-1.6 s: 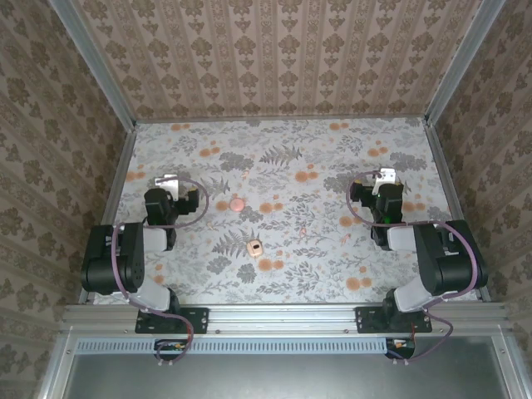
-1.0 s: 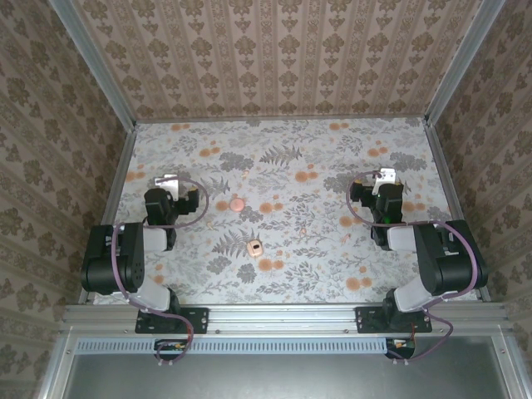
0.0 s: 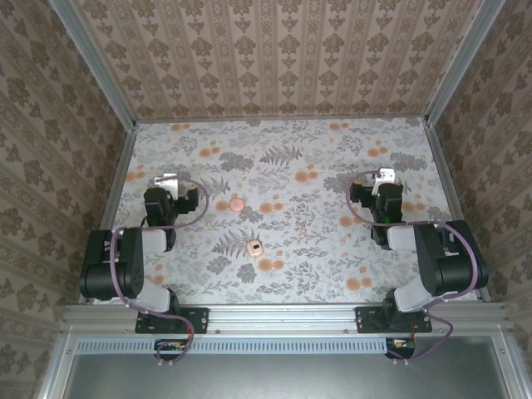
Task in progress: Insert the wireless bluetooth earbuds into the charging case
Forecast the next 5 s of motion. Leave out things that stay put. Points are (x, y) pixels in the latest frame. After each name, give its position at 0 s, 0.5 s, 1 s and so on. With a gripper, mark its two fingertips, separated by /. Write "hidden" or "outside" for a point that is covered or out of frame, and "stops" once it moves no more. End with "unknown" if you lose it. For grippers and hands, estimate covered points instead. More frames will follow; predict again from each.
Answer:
pale pink charging case: (255, 248) (255, 248) (255, 248) (255, 248) (257, 248) (265, 236) (279, 186) (283, 176) (282, 173) (282, 170) (259, 160)
robot's left gripper: (162, 187)/(190, 188) (153, 182)/(182, 178) (163, 203)/(191, 195) (162, 217)/(190, 207) (167, 217)/(194, 208) (178, 205)/(201, 201) (234, 178)/(257, 195) (265, 170)/(284, 186) (276, 165)/(287, 175) (283, 169)/(286, 172) (251, 159)/(253, 162)
robot's right gripper: (359, 181)/(388, 183) (340, 165)/(370, 166) (257, 239)/(282, 225) (246, 247)/(268, 236) (249, 250)/(265, 243) (261, 240)/(273, 238) (274, 174)/(283, 180) (282, 168)/(289, 176) (282, 165)/(288, 173) (282, 162)/(291, 174) (289, 161)/(305, 154)

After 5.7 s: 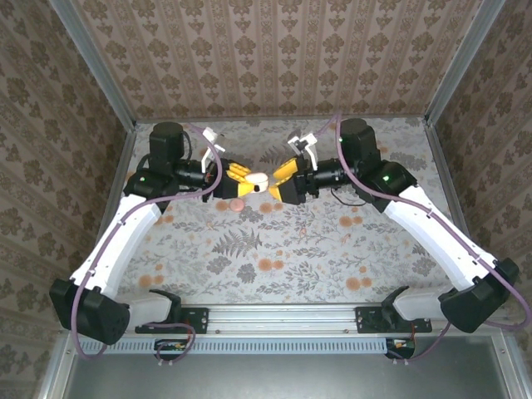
pale pink charging case: (257, 182) (255, 184) (248, 179) (242, 175) (243, 173) (244, 172) (244, 174) (244, 176) (239, 175) (226, 171) (216, 168)
robot's left gripper: (254, 182)/(253, 186) (255, 185)/(254, 189) (252, 178)/(251, 189) (245, 172)/(246, 187) (239, 166)/(241, 179) (237, 167)/(240, 177) (245, 174)/(245, 178) (242, 177)/(243, 181) (233, 178)/(234, 181) (217, 173)/(219, 175) (212, 174)/(215, 176)
robot's right gripper: (270, 190)/(274, 177) (255, 187)/(257, 180) (251, 181)/(252, 177) (245, 174)/(247, 170) (246, 172)/(247, 169) (248, 171)/(249, 168) (248, 171)/(249, 168) (246, 167)/(249, 161) (245, 160)/(253, 154) (248, 142)/(263, 141) (242, 164)/(252, 164)

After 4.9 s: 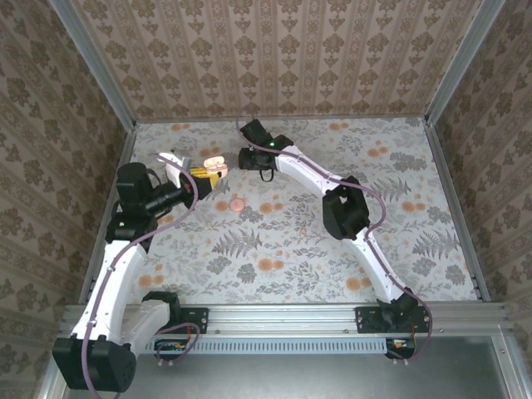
pale pink charging case: (216, 167) (217, 170) (217, 172) (216, 173) (217, 174) (222, 178) (230, 184) (236, 190) (237, 195) stops
robot's left gripper: (212, 173)/(215, 175) (213, 176)/(215, 178) (213, 178)/(216, 180) (213, 178)/(215, 180) (213, 180)/(215, 182) (219, 184)/(221, 186) (225, 188)/(227, 190) (231, 195)/(233, 198) (232, 201)/(234, 205) stops
robot's right gripper: (244, 162)/(255, 162) (242, 169)/(252, 169) (243, 170)/(252, 170) (247, 172)/(252, 171) (258, 181)/(261, 180) (275, 212)/(278, 210) (278, 217)/(287, 213) (280, 223)/(289, 224) (276, 222)/(281, 223) (273, 218)/(281, 219) (271, 218)/(279, 217)

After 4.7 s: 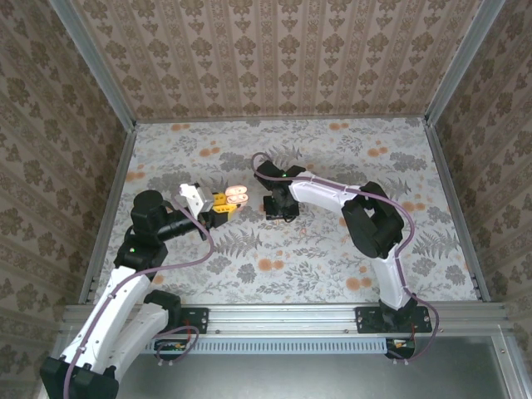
robot's left gripper: (232, 201)/(234, 205) (232, 201)/(234, 205) (232, 201)/(234, 205) (232, 201)/(234, 205) (233, 201)/(235, 205) (238, 199)/(240, 203) (240, 198)/(242, 202) (241, 199)/(243, 203) (241, 196)/(243, 200) stops
robot's right gripper: (273, 217)/(281, 217) (273, 220)/(281, 219) (275, 220)/(280, 219) (276, 218)/(280, 217) (279, 211)/(283, 211) (277, 194)/(281, 194) (270, 186)/(274, 185) (261, 181)/(264, 179) (253, 183)/(256, 181) stops

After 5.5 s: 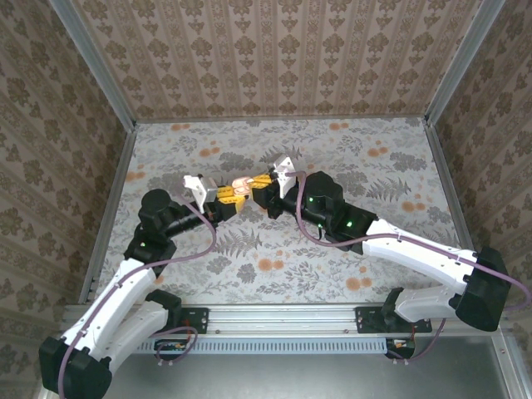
white wireless earbud: (249, 181) (249, 183) (250, 184) (253, 183) (254, 183) (251, 187) (251, 188) stops
robot's right gripper: (250, 185)/(252, 182) (250, 187)/(252, 185) (250, 187)/(252, 184) (254, 186)/(257, 183) (256, 187)/(259, 184) (252, 189)/(255, 186) (252, 191)/(255, 188) (253, 194)/(256, 190) stops

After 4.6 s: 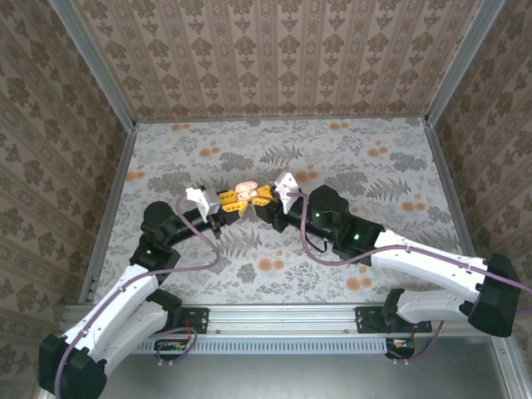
robot's right gripper: (252, 199)/(258, 192) (252, 196)/(257, 190) (251, 194)/(256, 189) (250, 196)/(255, 191) (249, 197)/(254, 192) (249, 197)/(255, 192) (248, 195)/(254, 190) (248, 194)/(256, 189) (249, 192)/(258, 187) (259, 182)/(269, 178) (272, 181)/(281, 177)

